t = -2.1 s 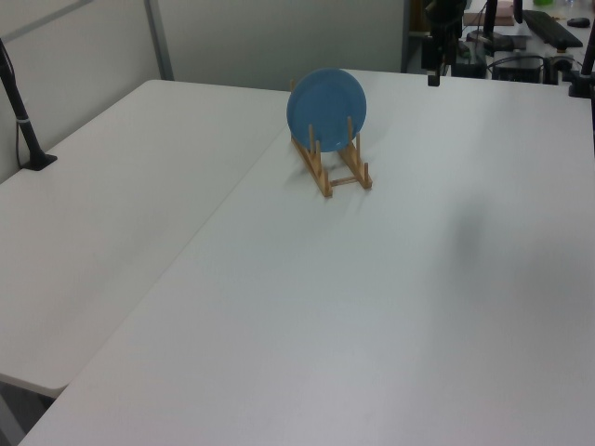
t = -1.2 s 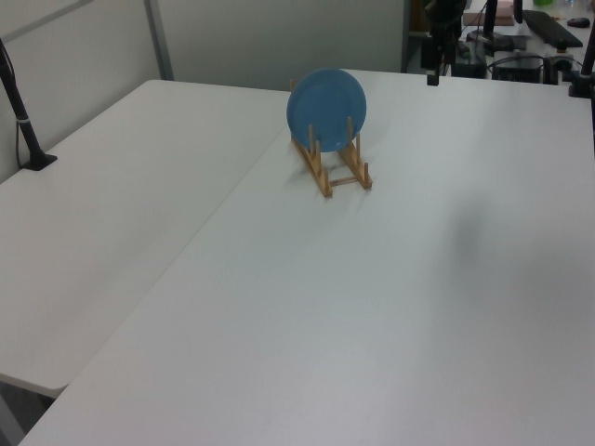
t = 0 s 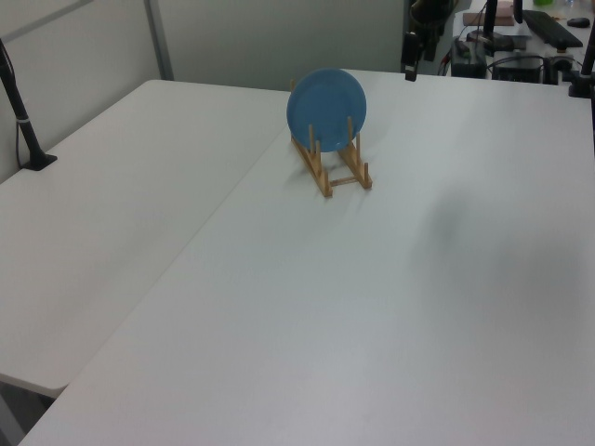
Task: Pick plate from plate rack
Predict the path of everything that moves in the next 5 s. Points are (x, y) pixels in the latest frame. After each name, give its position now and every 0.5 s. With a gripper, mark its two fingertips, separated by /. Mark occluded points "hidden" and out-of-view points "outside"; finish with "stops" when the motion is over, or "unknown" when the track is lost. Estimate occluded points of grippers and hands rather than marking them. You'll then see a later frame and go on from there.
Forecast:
gripper: (428, 61)/(410, 80) (414, 64)/(397, 82) (404, 66)/(387, 84) (399, 71)/(383, 91) (395, 69)/(378, 89) (394, 59)/(371, 76) (368, 57)/(353, 70) (363, 63)/(352, 76) (361, 70)/(352, 81) (358, 74)/(354, 78) (357, 77)/(356, 78)

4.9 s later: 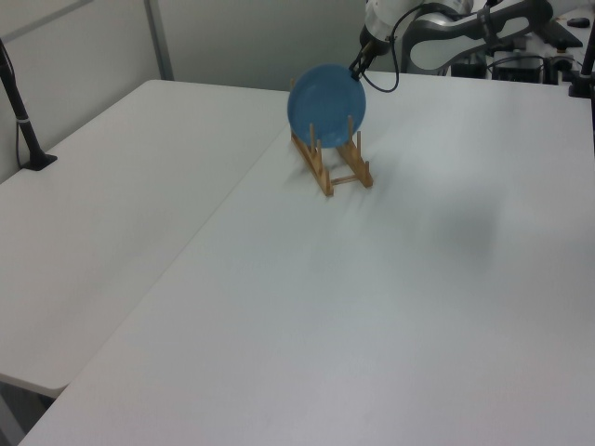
blue plate: (326, 106) (323, 99) (322, 71) (322, 54) (336, 98) (380, 142) (433, 181) (451, 205) (457, 215) stops
gripper: (357, 77)/(355, 78) (356, 73)/(355, 75) (354, 44)/(353, 45) (357, 31)/(356, 31) (366, 75)/(365, 76) (400, 114)/(400, 115) (443, 156)/(443, 157) (450, 186)/(450, 187) (442, 174)/(446, 182) (431, 126)/(433, 144) (433, 84)/(426, 105)

